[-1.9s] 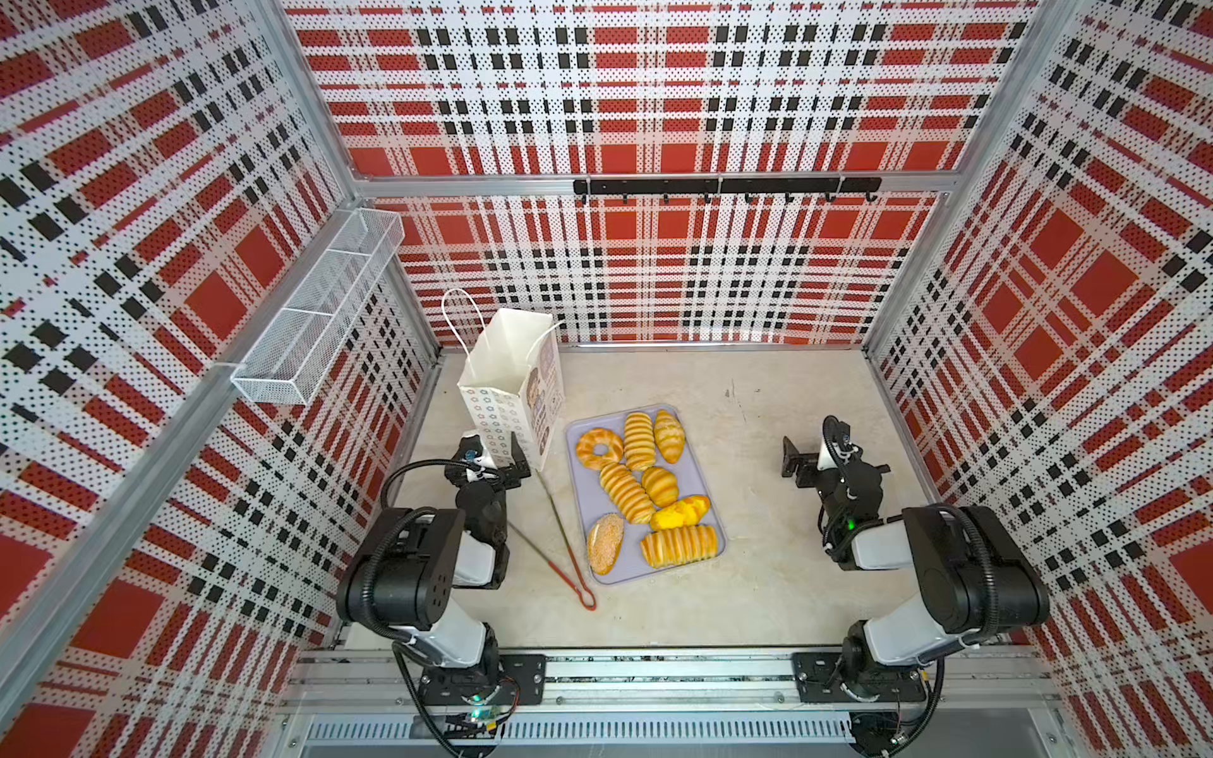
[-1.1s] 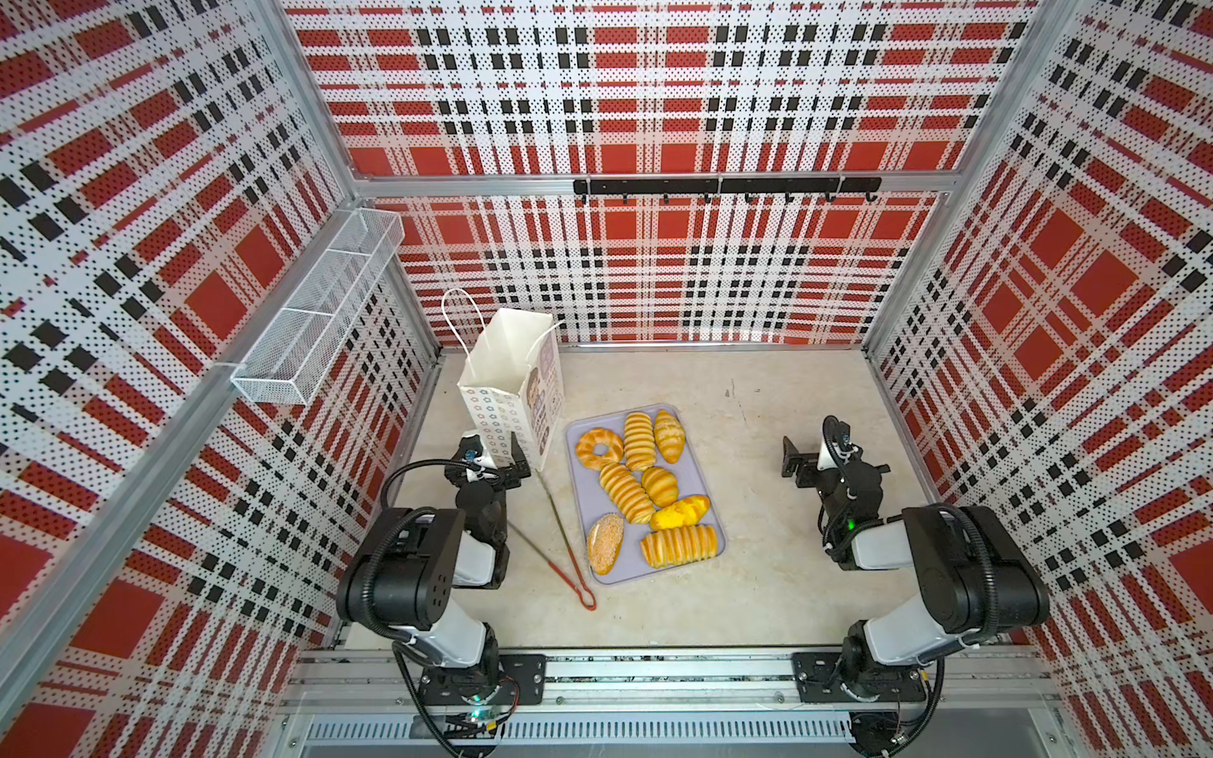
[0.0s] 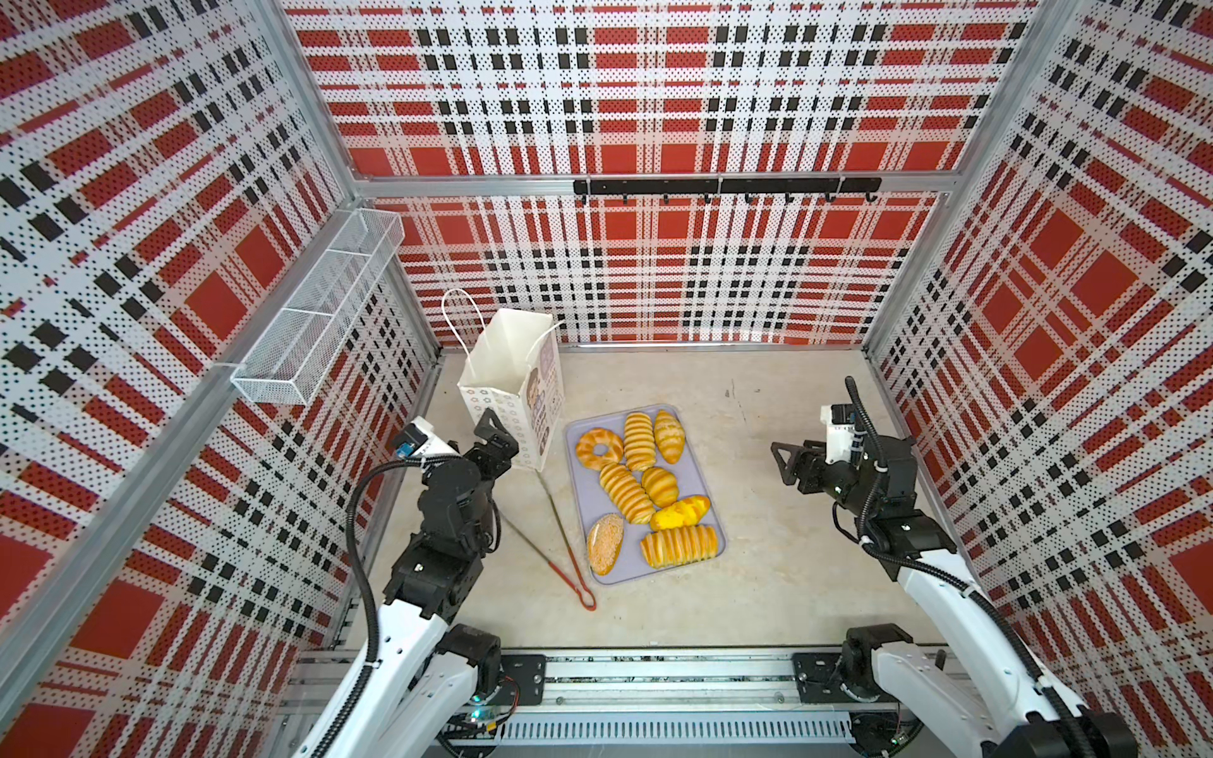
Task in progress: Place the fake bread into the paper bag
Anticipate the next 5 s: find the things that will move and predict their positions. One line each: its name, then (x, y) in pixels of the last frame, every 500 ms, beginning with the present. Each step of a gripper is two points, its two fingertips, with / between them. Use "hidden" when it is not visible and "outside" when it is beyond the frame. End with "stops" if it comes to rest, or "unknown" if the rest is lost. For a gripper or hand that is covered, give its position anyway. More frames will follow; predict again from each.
red-handled metal tongs: (552, 542) (552, 542) (552, 542) (552, 542) (552, 542) (550, 534) (556, 489) (616, 478) (650, 457) (701, 396) (726, 381)
robot's left gripper: (456, 442)/(493, 412) (515, 531)/(542, 504) (515, 570)/(539, 544) (524, 569)/(543, 547) (533, 561)/(543, 550) (537, 547)/(539, 546) (537, 492)/(539, 491) (606, 482)/(607, 481) (642, 464)/(644, 463) (694, 406)/(696, 405) (724, 390)/(725, 390)
robot's right gripper: (774, 445)/(805, 444) (765, 488)/(790, 488) (749, 505)/(767, 508) (747, 503)/(763, 507) (747, 503)/(763, 506) (749, 502)/(764, 504) (750, 498)/(766, 499) (751, 497)/(766, 496) (749, 496)/(767, 494) (739, 476)/(751, 467) (723, 462)/(732, 449)

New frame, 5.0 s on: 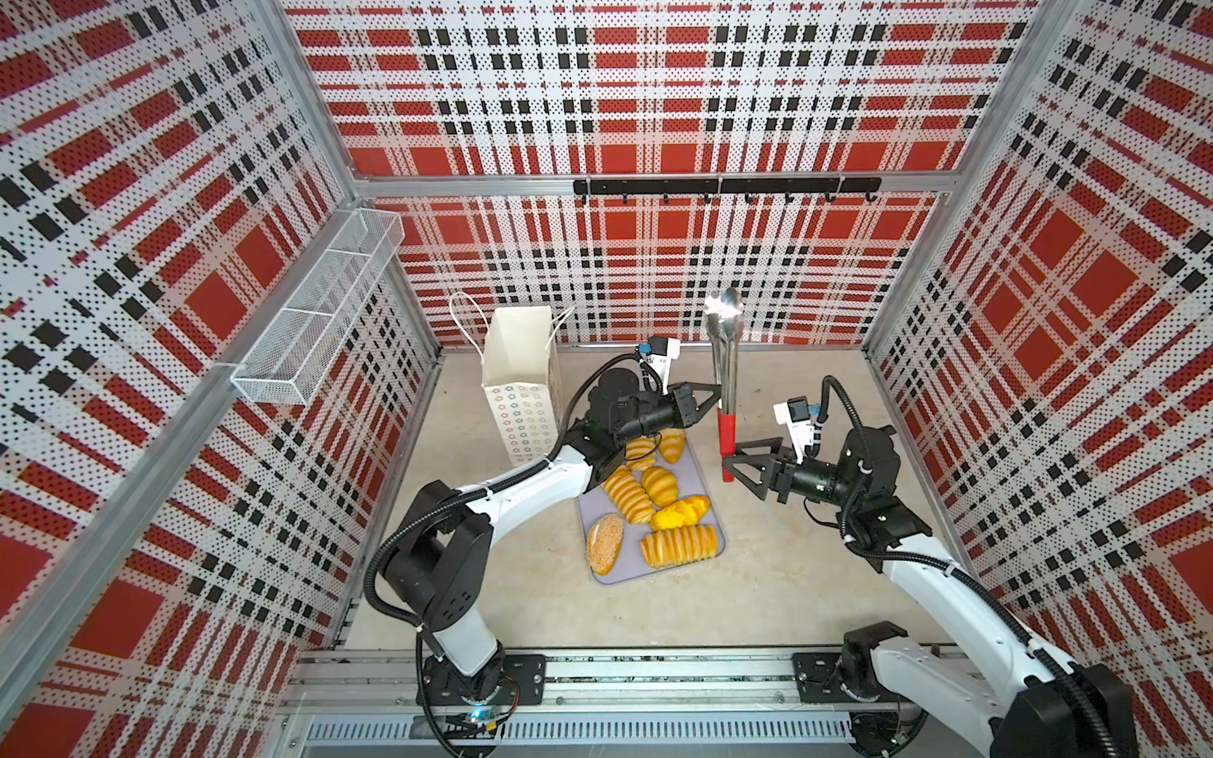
red-handled metal tongs: (726, 381) (731, 384) (736, 388) (741, 397) (746, 408) (744, 415) (733, 411) (722, 406) stops
robot's left gripper: (724, 390)/(725, 390) (742, 396)/(743, 396) (737, 394)/(742, 395) (695, 379)/(707, 382) (648, 378)/(666, 380) (687, 408)/(711, 417) (706, 406)/(729, 413) (724, 404)/(738, 407) stops

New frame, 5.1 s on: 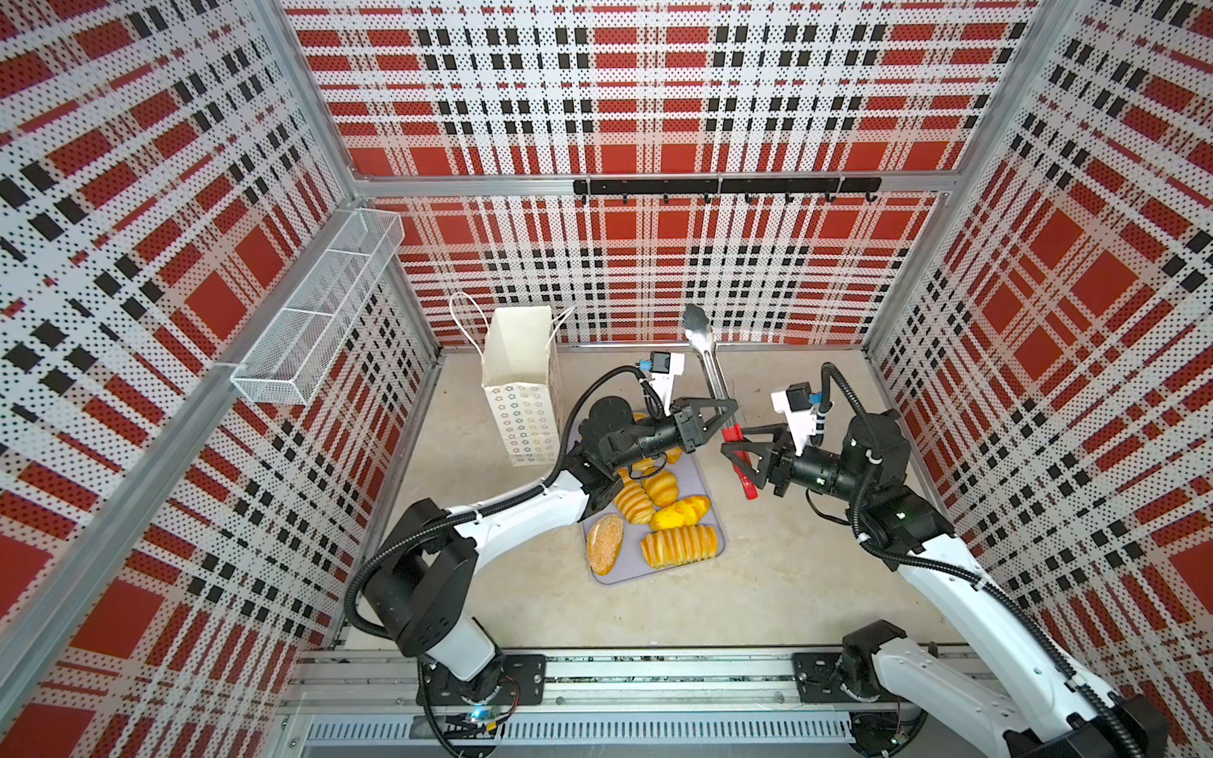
red-handled metal tongs: (722, 400) (722, 400) (726, 394) (729, 396) (743, 413) (754, 449) (753, 457) (751, 462) (744, 464) (728, 469) (711, 462)
robot's left gripper: (732, 402)/(735, 402) (736, 404)/(738, 405) (739, 397)/(741, 398) (727, 389)/(736, 394) (661, 395)/(683, 401) (602, 450)/(632, 452) (573, 456)/(614, 457) (571, 460)/(616, 469) (564, 460)/(611, 468) (556, 460)/(602, 465) (549, 459)/(595, 461)
robot's right gripper: (722, 448)/(733, 435) (716, 446)/(720, 439) (713, 446)/(714, 442) (713, 449)/(714, 446) (741, 455)/(745, 453) (753, 493)/(758, 491) (750, 497)/(756, 496) (748, 501)/(757, 501) (742, 505)/(754, 505) (724, 514)/(736, 514) (711, 502)/(724, 502)

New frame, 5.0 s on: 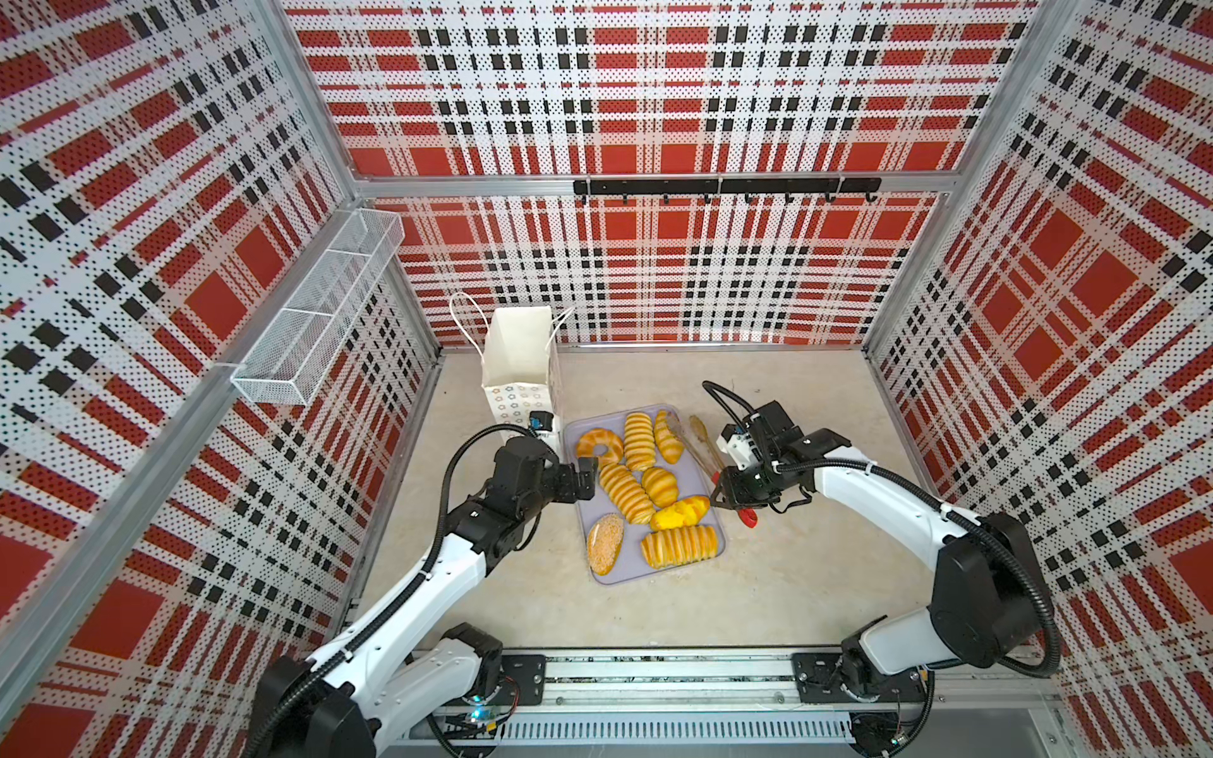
red-handled metal tongs: (711, 462) (701, 462) (694, 464) (696, 466) (715, 432) (658, 379) (604, 372) (592, 368) stops
striped croissant-shaped bread: (669, 436) (669, 436) (669, 436) (669, 436) (682, 383) (606, 309) (545, 308) (535, 306) stops
robot's left gripper: (549, 459)/(595, 461) (549, 459)/(595, 461) (545, 459)/(591, 460) (545, 457)/(590, 457) (544, 453)/(589, 454) (519, 444)/(566, 442) (438, 405)/(483, 388) (465, 375)/(494, 362) (465, 364)/(490, 354) (476, 366)/(489, 361) (486, 350)/(488, 350)
robot's right gripper: (711, 502)/(724, 502) (706, 500)/(719, 498) (698, 501)/(712, 498) (704, 503)/(714, 500) (717, 468)/(726, 466) (663, 423)/(670, 418) (614, 415)/(621, 409) stops

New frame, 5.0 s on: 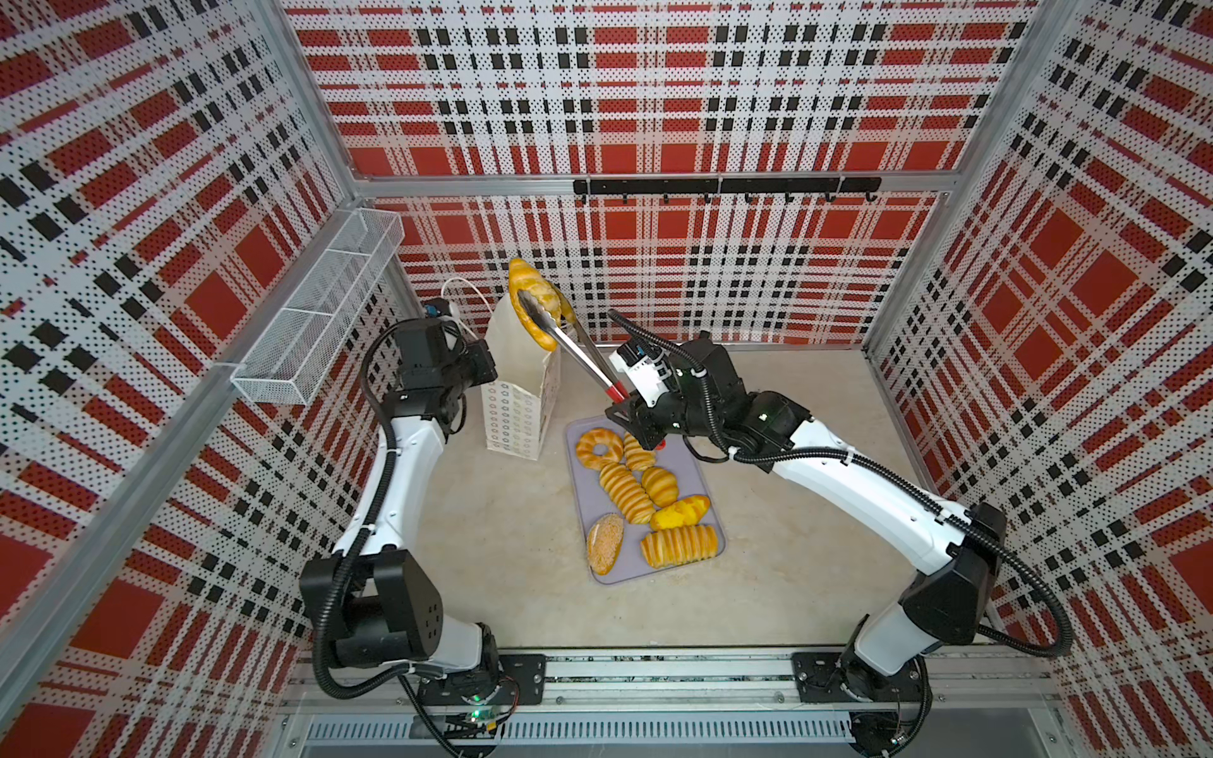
red-handled metal tongs: (591, 366) (605, 370) (610, 373) (609, 372) (606, 375) (599, 385) (597, 388) (579, 413) (574, 421) stops
white paper bag: (519, 375) (544, 366) (538, 377) (548, 385) (550, 398) (546, 417) (533, 421) stops
striped croissant-shaped bread: (536, 303) (555, 307) (563, 313) (563, 311) (561, 315) (550, 326) (548, 332) (522, 360) (518, 371) stops
robot's left gripper: (486, 350)/(488, 350) (503, 341)/(505, 341) (505, 351)/(507, 351) (519, 360)/(520, 359) (518, 379)/(519, 378) (512, 405)/(513, 404) (499, 411)/(513, 402) (480, 420)/(502, 405) stops
robot's right gripper: (606, 413)/(613, 407) (618, 415)/(625, 409) (619, 421)/(626, 416) (617, 420)/(624, 416) (615, 422)/(622, 417) (610, 430)/(618, 426) (608, 435)/(615, 430) (592, 461)/(600, 456) stops

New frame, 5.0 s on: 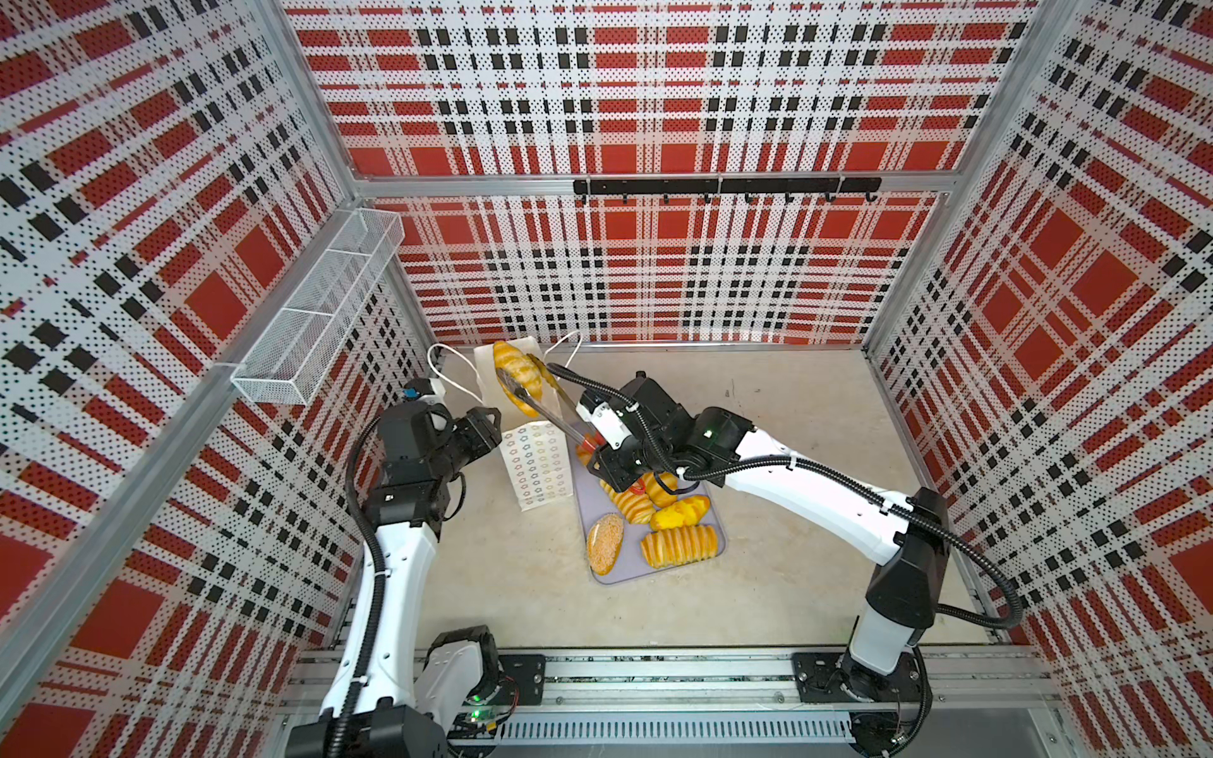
red-handled metal tongs: (572, 421) (574, 421) (580, 423) (616, 441) (672, 462) (704, 476) (716, 488) (718, 499) (714, 510) stops
striped croissant-shaped bread: (519, 379) (519, 409) hidden hidden hidden hidden hidden hidden hidden hidden hidden
robot's left gripper: (473, 426)/(498, 412) (475, 418)/(500, 407) (478, 418)/(502, 409) (482, 417)/(505, 410) (469, 419)/(498, 410) (448, 427)/(486, 411) (486, 443)/(524, 438) (512, 449)/(549, 453) (523, 454)/(558, 459) (531, 458)/(567, 464) (534, 459)/(569, 463)
robot's right gripper: (588, 469)/(600, 459) (586, 467)/(599, 457) (583, 465)/(595, 456) (630, 486)/(640, 475) (691, 516)/(703, 508) (709, 514)/(721, 509) (723, 527)/(736, 523) (722, 541)/(736, 535) (720, 548)/(734, 543) stops

